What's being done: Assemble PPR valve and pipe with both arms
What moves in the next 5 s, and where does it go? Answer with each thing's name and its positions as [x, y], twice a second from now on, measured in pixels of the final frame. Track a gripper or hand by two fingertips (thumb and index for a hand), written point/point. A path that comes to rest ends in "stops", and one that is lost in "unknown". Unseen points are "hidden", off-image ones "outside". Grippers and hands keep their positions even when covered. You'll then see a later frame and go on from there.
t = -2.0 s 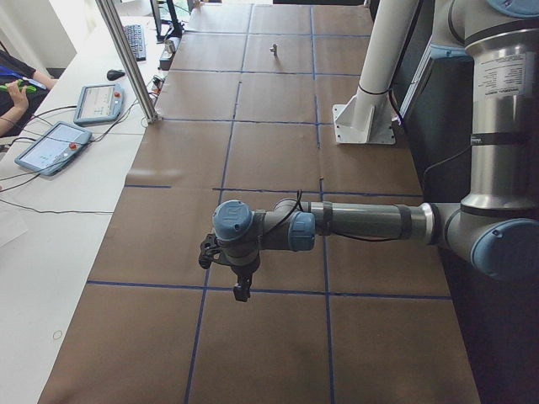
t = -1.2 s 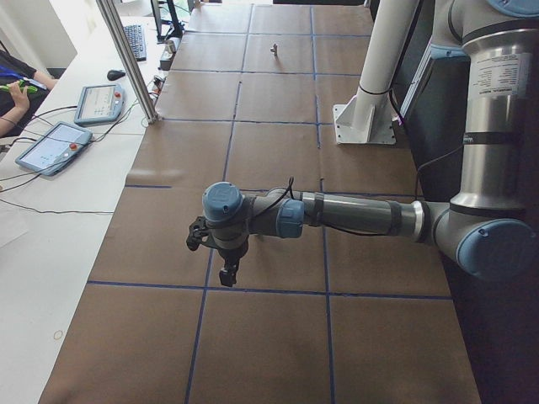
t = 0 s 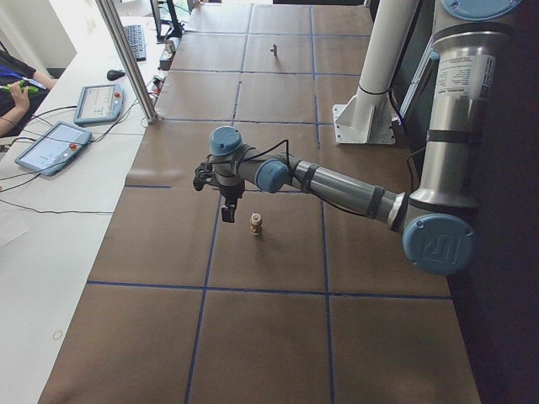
white and brass PPR valve: [256, 223] [256, 223] [256, 223] [255, 219] [254, 213] [254, 207] [257, 175] [262, 140] [265, 119] [267, 109] [268, 101]
robot's left gripper: [233, 222]/[240, 200] [249, 228]/[255, 207] [254, 230]/[260, 209] [254, 229]/[260, 210] [256, 224]/[258, 216] [254, 211]/[256, 203] [247, 172]/[247, 165] [256, 139]/[255, 132] [268, 109]/[266, 103] [268, 94]/[266, 89] [271, 100]/[270, 96]

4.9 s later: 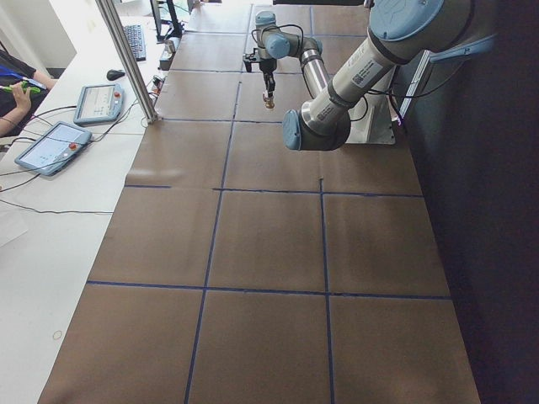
white and brass PPR valve: [269, 100] [268, 104] [267, 108] [265, 111] [264, 113] [264, 114] [264, 114] hidden hidden hidden hidden
robot's left gripper: [271, 98]/[269, 93] [272, 105]/[271, 101] [269, 107]/[268, 102] [266, 110]/[264, 105] [265, 111]/[264, 107] [265, 112]/[264, 107] [265, 112]/[264, 107] [266, 113]/[264, 105] [257, 117]/[256, 104] [234, 144]/[239, 130] [208, 195]/[220, 177]

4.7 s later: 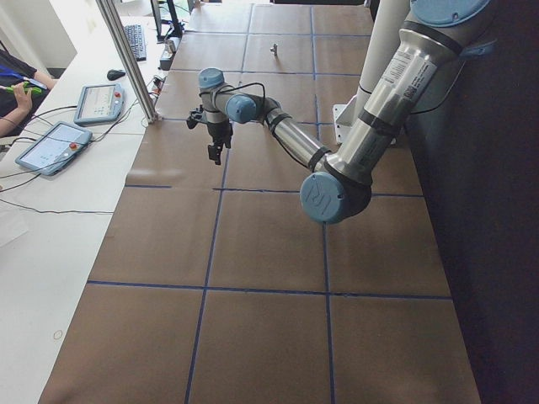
small metal pipe fitting: [274, 50] [274, 50] [274, 50] [274, 50] [274, 50] [274, 50] [274, 50] [272, 50] [267, 52] [261, 54] [257, 59]
robot's left gripper: [220, 164]/[229, 149] [211, 228]/[223, 207] [242, 287]/[251, 259] [252, 298]/[260, 268] [251, 297]/[259, 267] [251, 296]/[259, 267] [251, 296]/[259, 267] [250, 296]/[258, 267] [250, 296]/[258, 266] [249, 295]/[257, 266] [248, 292]/[253, 263]
robot's right gripper: [270, 4]/outside [264, 4]/outside [263, 12]/[262, 5] [261, 31]/[261, 24] [267, 44]/[266, 36] [270, 51]/[268, 43] [273, 53]/[271, 45] [274, 54]/[272, 48] [273, 52]/[273, 50] [265, 52]/[264, 49] [255, 62]/[256, 60]

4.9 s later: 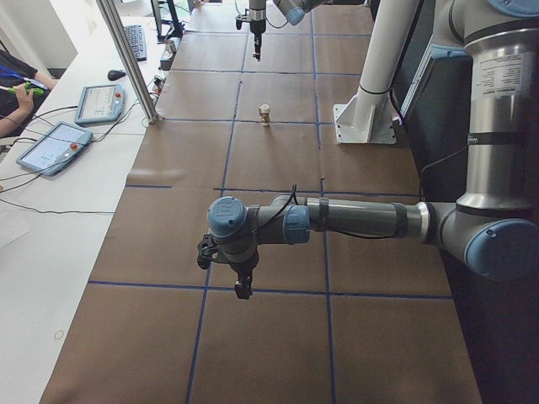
small metal pipe fitting: [257, 56] [260, 74] [263, 92] [262, 98] [261, 100] [261, 101] [262, 102] stops
hand on the left: [32, 91]/[25, 84] [31, 90]/[24, 84] [30, 90]/[24, 83] [13, 80]/[8, 74] outside outside outside outside outside outside outside
robot's right gripper: [256, 59]/[256, 57] [257, 77]/[258, 74] [262, 96]/[261, 93] [259, 102]/[259, 98] [259, 104]/[258, 100] [259, 104]/[259, 100] [260, 104]/[259, 100] [262, 105]/[261, 101] [263, 105]/[262, 102] [264, 106]/[263, 102] [267, 110]/[265, 101]

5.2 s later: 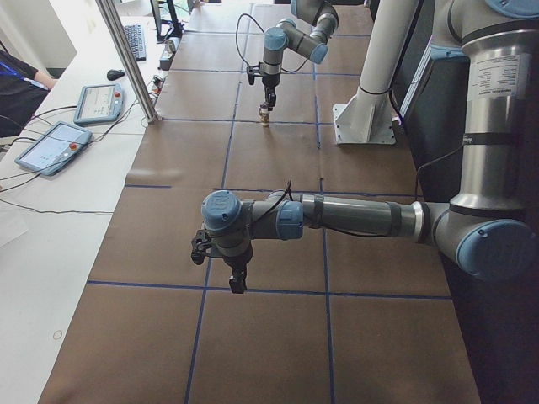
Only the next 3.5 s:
robot's right gripper: [267, 110]/[264, 100] [266, 108]/[263, 98] [249, 92]/[247, 80] [230, 56]/[227, 47] [227, 23]/[223, 16] [246, 5]/outside [261, 4]/outside [267, 4]/outside

